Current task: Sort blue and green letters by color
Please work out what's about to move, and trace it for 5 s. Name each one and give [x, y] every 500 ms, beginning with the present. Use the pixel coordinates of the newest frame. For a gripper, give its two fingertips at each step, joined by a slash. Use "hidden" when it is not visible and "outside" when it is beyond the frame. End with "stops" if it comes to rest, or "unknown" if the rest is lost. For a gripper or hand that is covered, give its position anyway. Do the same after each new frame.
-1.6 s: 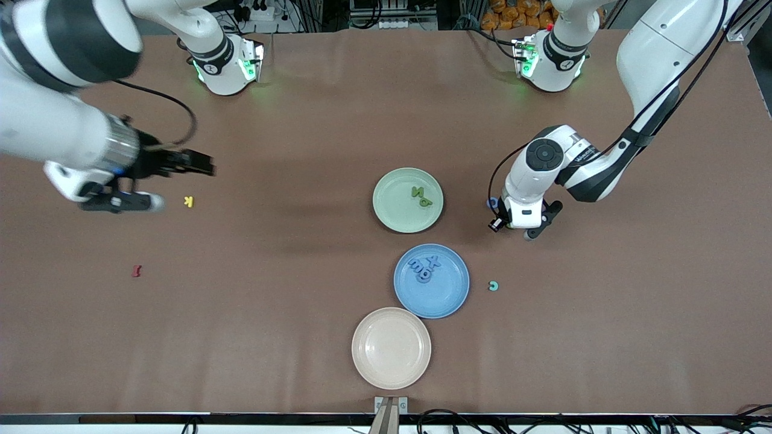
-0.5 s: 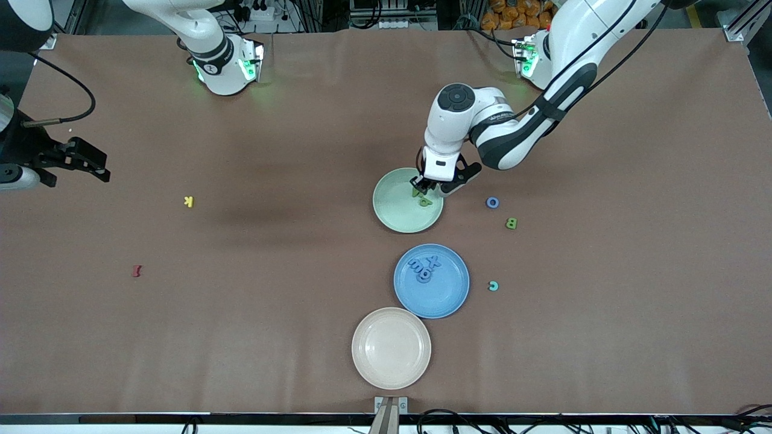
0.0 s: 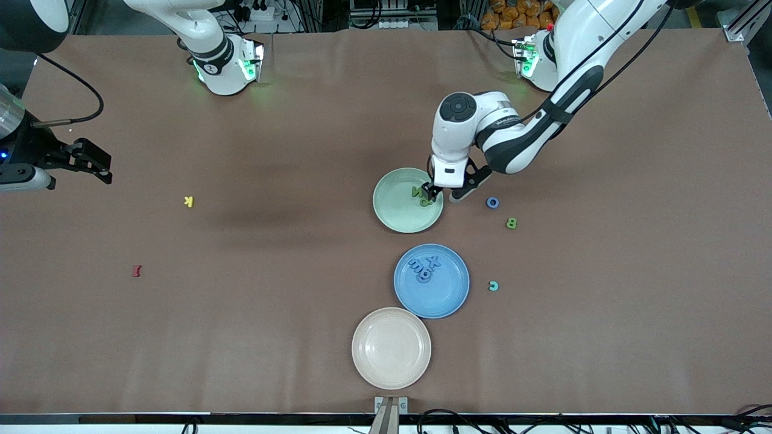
robot's left gripper: [434, 200]/[452, 186] [476, 223]/[500, 205] [500, 229]/[527, 214] [495, 221]/[526, 218] [503, 220]/[534, 224] [501, 220]/[532, 225] [499, 221]/[529, 225] [499, 222]/[519, 223] [500, 222]/[509, 223] [498, 227]/[507, 227] [472, 222]/[481, 220]

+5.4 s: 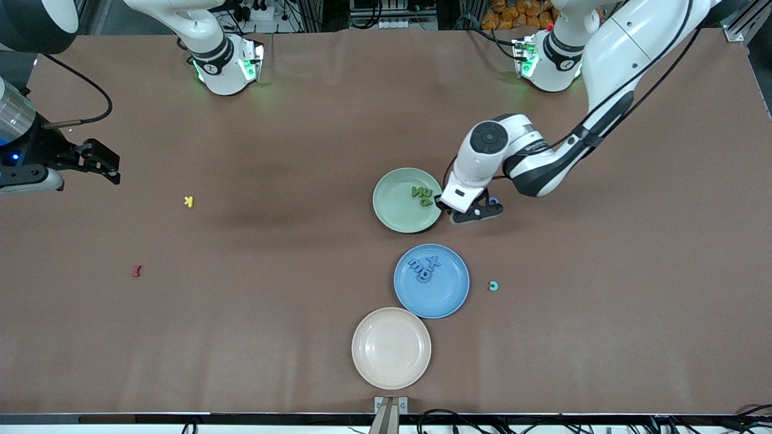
robot's left gripper: [448, 211]/[457, 209] [422, 196]/[430, 193] [418, 200]/[438, 188] [450, 239]/[474, 217] [531, 277]/[547, 245] [549, 252]/[566, 217] [552, 233]/[576, 202] [573, 203]/[605, 179] [604, 189]/[641, 177] [656, 202]/[700, 194] [629, 201]/[676, 198]

